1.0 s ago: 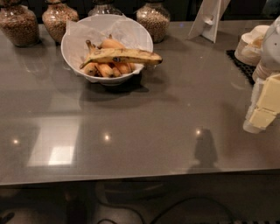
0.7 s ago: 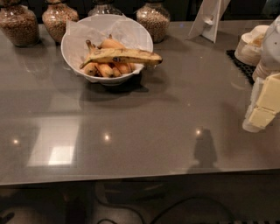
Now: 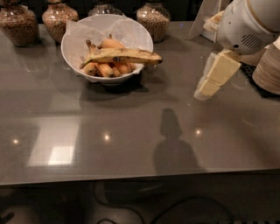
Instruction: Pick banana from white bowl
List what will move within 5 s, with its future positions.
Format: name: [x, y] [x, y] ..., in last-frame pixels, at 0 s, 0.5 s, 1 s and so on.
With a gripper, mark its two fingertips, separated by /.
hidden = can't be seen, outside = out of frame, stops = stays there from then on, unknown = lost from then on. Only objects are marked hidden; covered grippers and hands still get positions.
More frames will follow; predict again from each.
large yellow banana with sticker: [122, 56] [122, 56] [122, 56] [122, 56] [122, 56] [122, 56] [122, 56] [123, 51] stops
robot gripper: [199, 97]/[205, 25] [158, 74]/[169, 10] [139, 65]/[151, 8] [131, 65]/[142, 13] [119, 62]/[129, 22] [116, 64]/[123, 33] [115, 69]/[121, 43] [117, 70]/[124, 44] [119, 67]/[125, 44] [122, 61]/[125, 45] [124, 61]/[126, 45]

